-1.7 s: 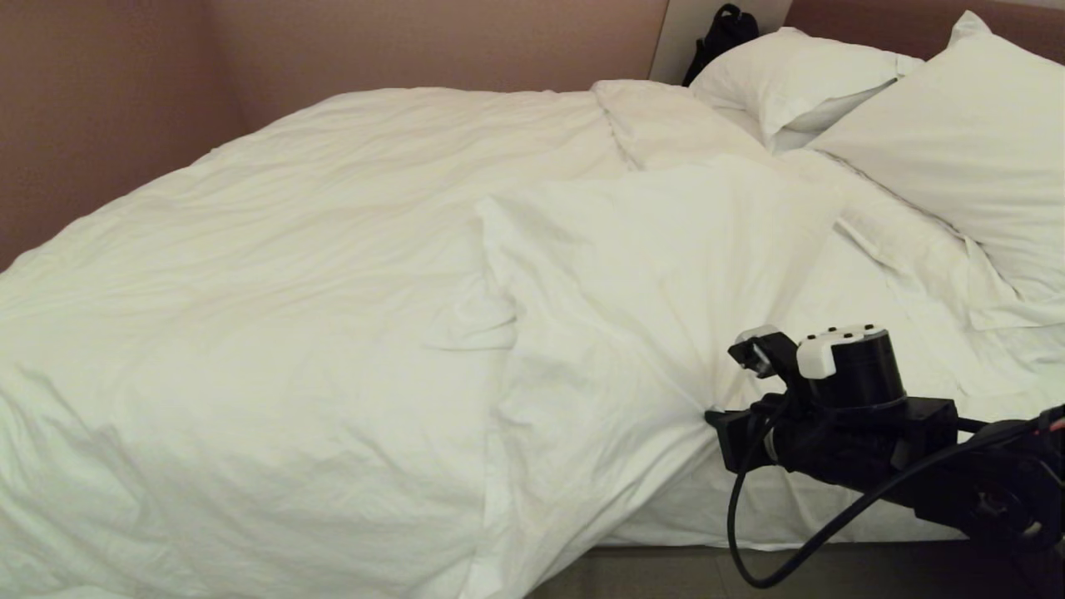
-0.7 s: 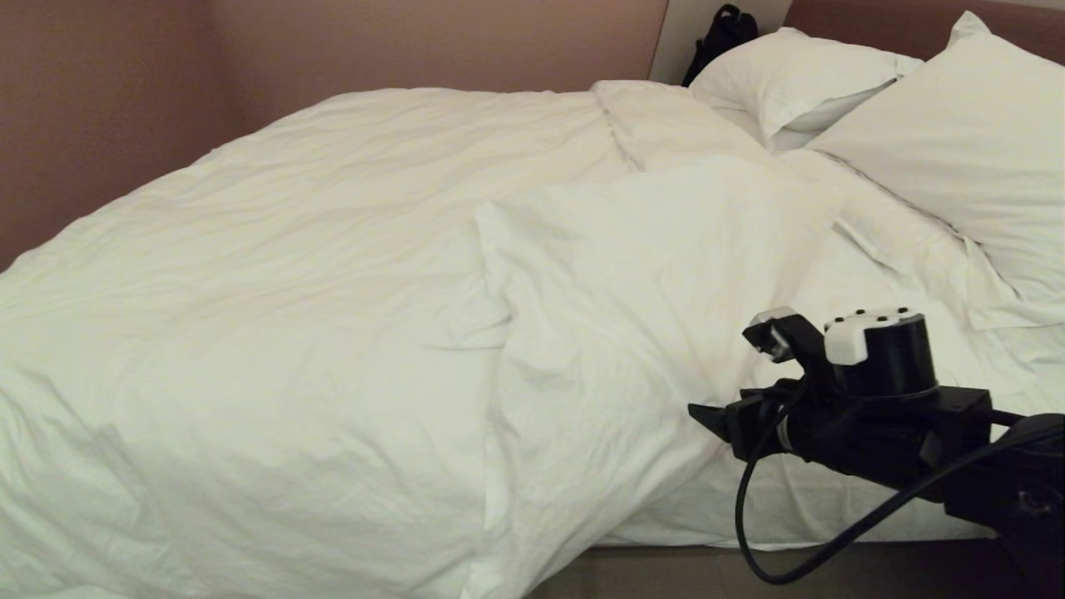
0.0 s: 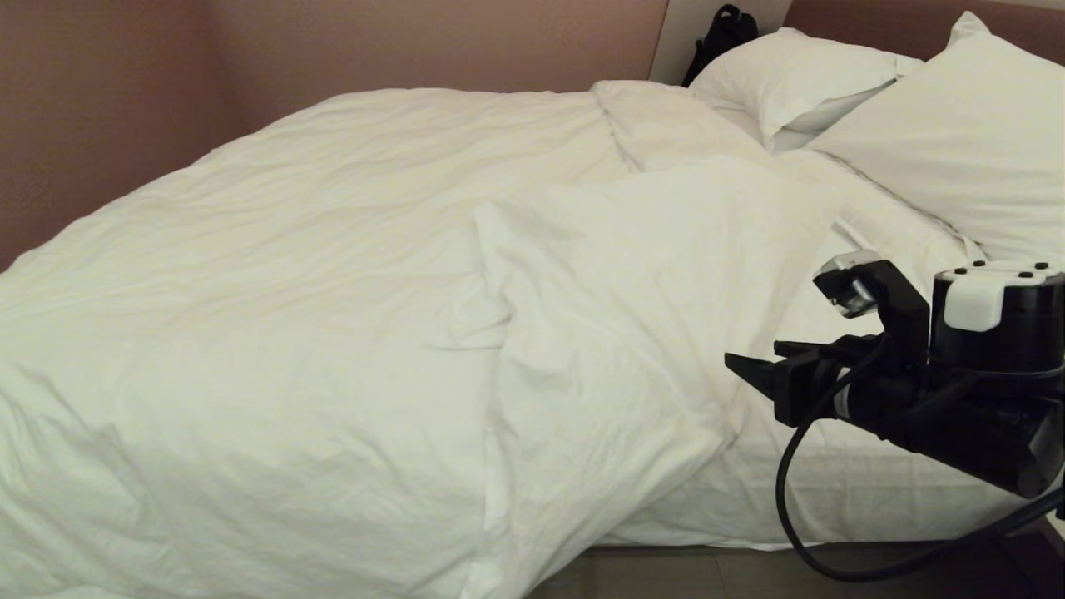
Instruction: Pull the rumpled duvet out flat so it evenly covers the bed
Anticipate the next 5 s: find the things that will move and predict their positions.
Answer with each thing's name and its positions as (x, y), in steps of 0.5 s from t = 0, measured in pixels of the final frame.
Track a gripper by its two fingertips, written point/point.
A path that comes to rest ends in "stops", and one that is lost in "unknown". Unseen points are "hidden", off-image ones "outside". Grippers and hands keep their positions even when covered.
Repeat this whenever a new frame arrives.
robot's right gripper: (723, 351)/(770, 336) (736, 317)/(736, 317) (688, 276)/(688, 276) (673, 287)/(673, 287) (652, 296)/(689, 288) (634, 313)/(689, 300) (616, 349)/(672, 334) (615, 372)/(666, 357) (627, 373)/(656, 364) (629, 368)/(658, 360) (659, 338)/(660, 338)

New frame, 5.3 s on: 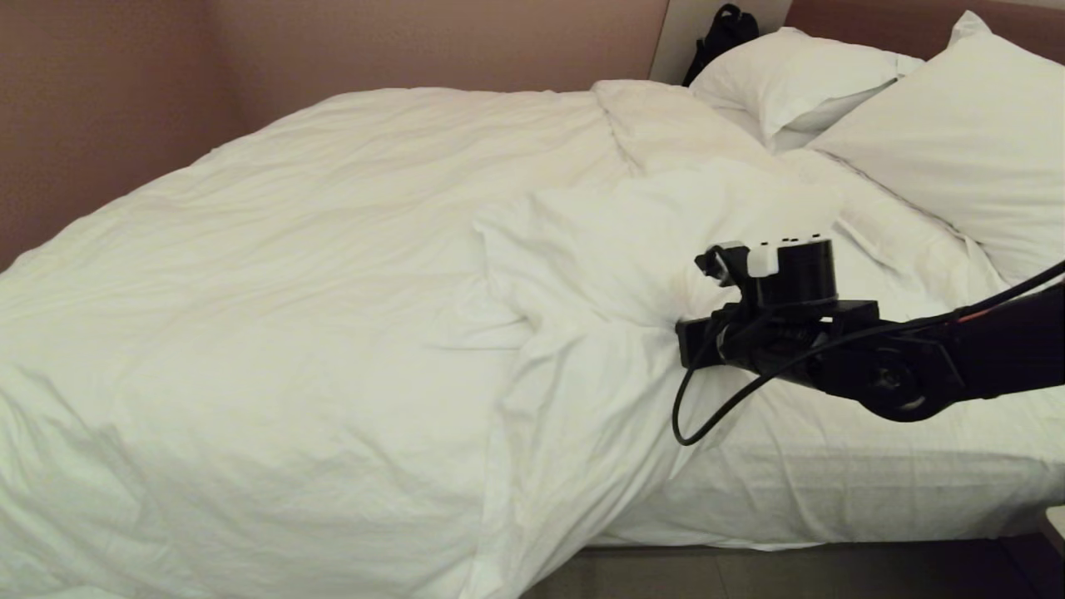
white duvet: (383, 343) (385, 339) (395, 341) (408, 347) stops
robot's right gripper: (675, 317)/(676, 317) (713, 302)/(713, 302) (779, 338)/(780, 338) (787, 414)/(787, 414) (764, 456)/(765, 455) (742, 432)/(785, 420) (770, 379)/(842, 362) (805, 324)/(855, 314) (826, 279)/(827, 279) (782, 214)/(782, 214) (723, 262)/(724, 262)

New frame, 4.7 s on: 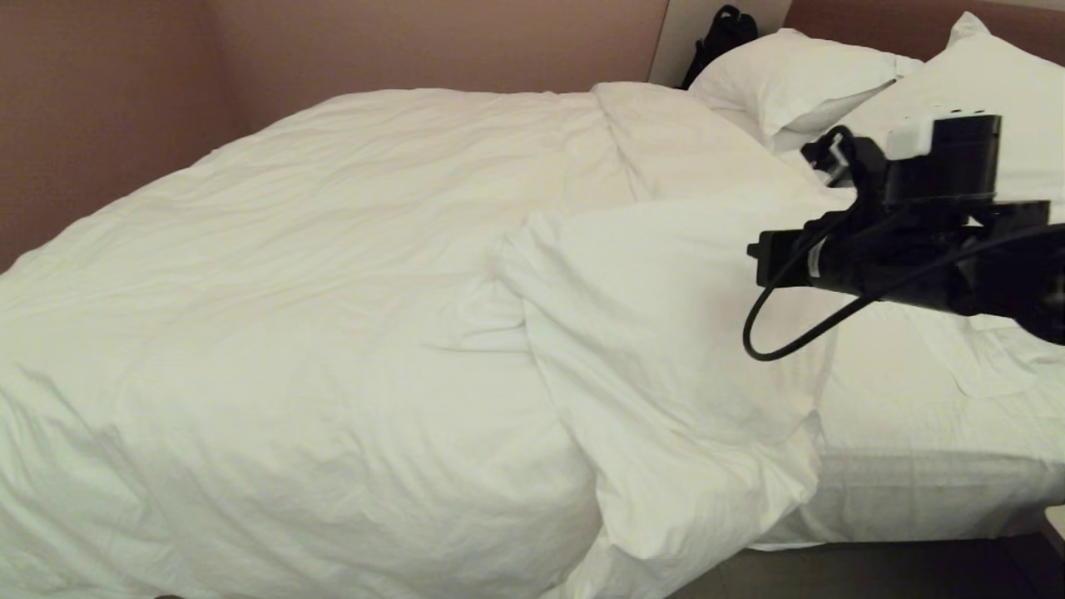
robot's right gripper: (748, 235)/(749, 235) (707, 268)/(729, 266) (670, 284)/(725, 277) (669, 297)/(736, 289) (669, 294)/(741, 285) (648, 332)/(716, 322) (642, 358)/(705, 347) (644, 364)/(707, 353) (659, 362)/(694, 356) (671, 355)/(683, 353) (684, 338)/(686, 338)

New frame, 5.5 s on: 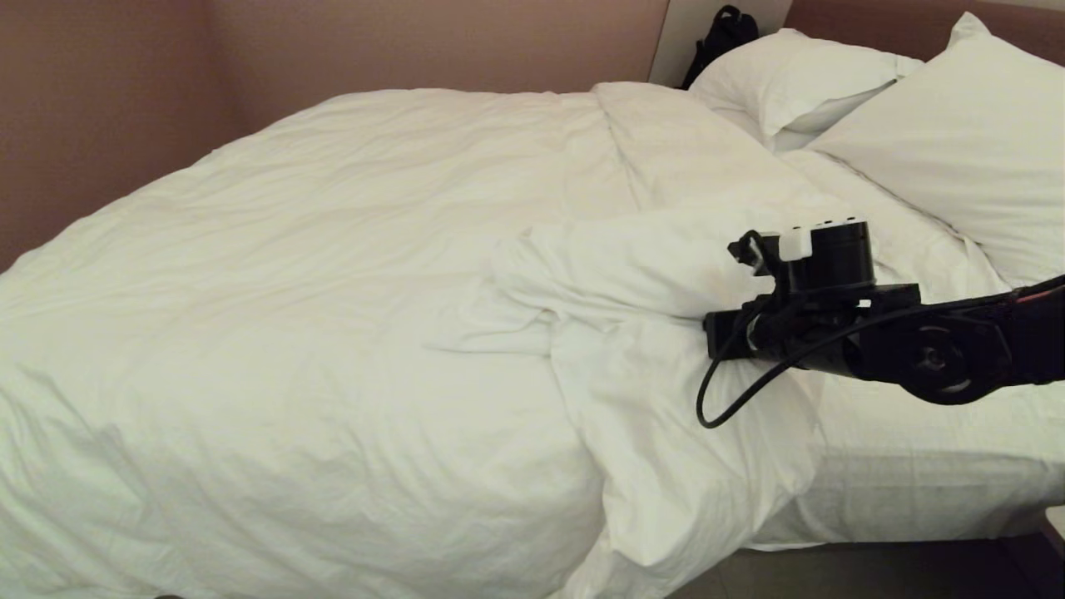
white duvet: (411, 351) (418, 353) (424, 354) (439, 357) (448, 359) (452, 360) (454, 360) (453, 356) stops
robot's right gripper: (702, 314)/(704, 314) (736, 296)/(738, 295) (775, 320)/(777, 319) (837, 381)/(839, 380) (850, 419)/(852, 418) (824, 417)/(877, 407) (853, 336)/(937, 323) (854, 253)/(950, 247) (829, 260)/(922, 253) (827, 264)/(920, 257) (852, 260)/(898, 256)

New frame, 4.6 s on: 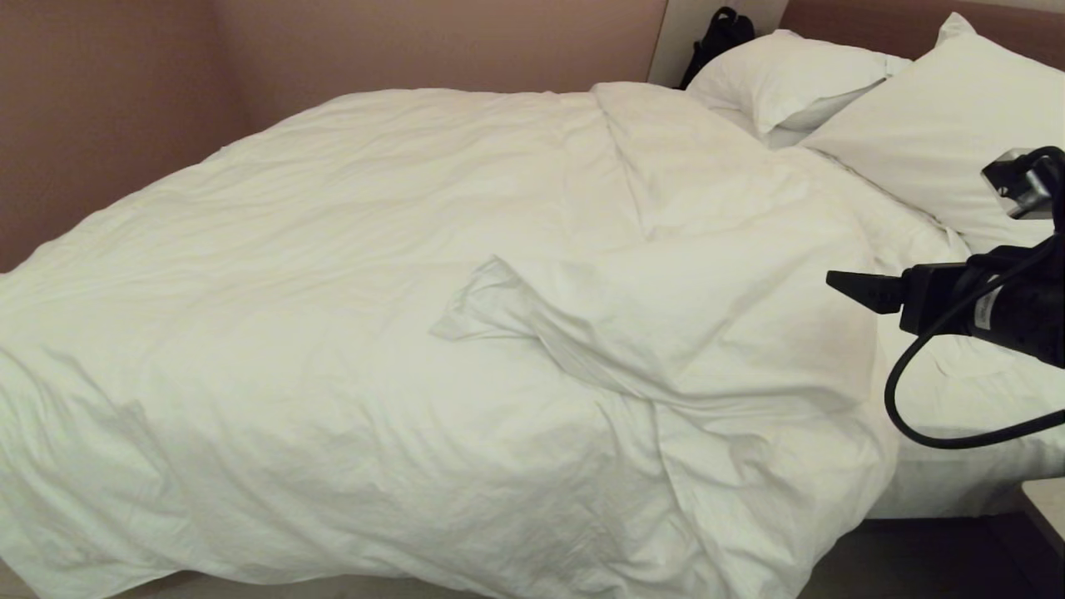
robot's right gripper: (827, 265)/(919, 258) (859, 257)/(888, 255) (831, 275)/(831, 275) (748, 298)/(748, 297) (697, 352)/(697, 352) (658, 386)/(658, 385) (627, 396)/(627, 395) (616, 402)/(637, 383) (587, 433)/(643, 380) (566, 449)/(631, 386) (563, 466)/(628, 399)

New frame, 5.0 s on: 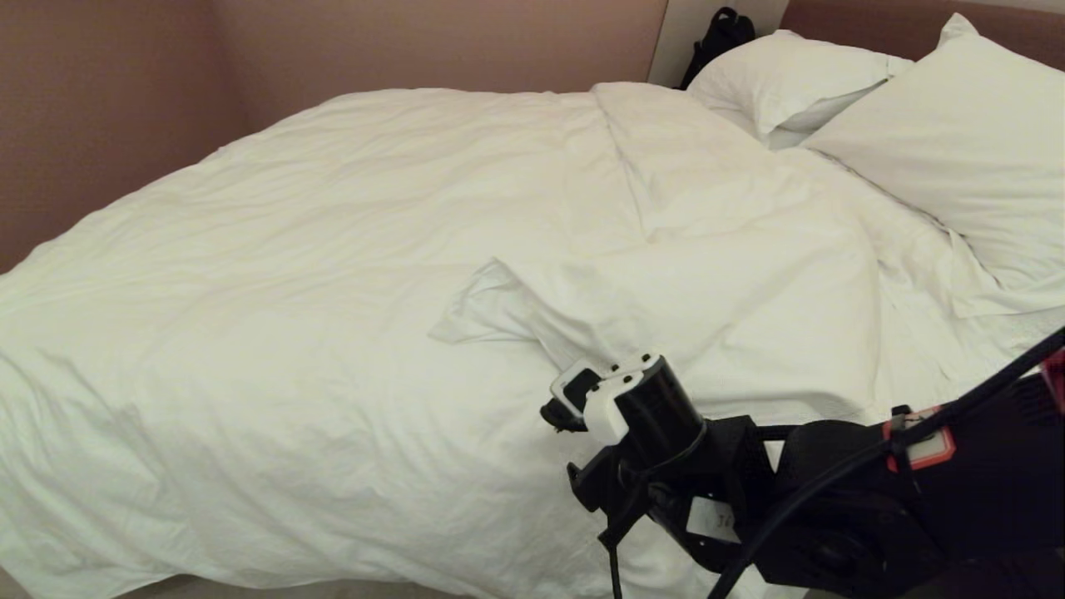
white duvet: (453, 351) (453, 351) (453, 351) (453, 351) (455, 351) (456, 353) (457, 353) (460, 353) (470, 355) (484, 358) (493, 359)
robot's right gripper: (563, 466)/(628, 399) (557, 470)/(622, 404) (570, 448)/(634, 390) (583, 416)/(649, 364) (594, 381)/(665, 334) (623, 374)/(670, 345) (652, 357)/(652, 357) (679, 348)/(679, 347) (767, 339)/(767, 339) (920, 390)/(921, 390) outside

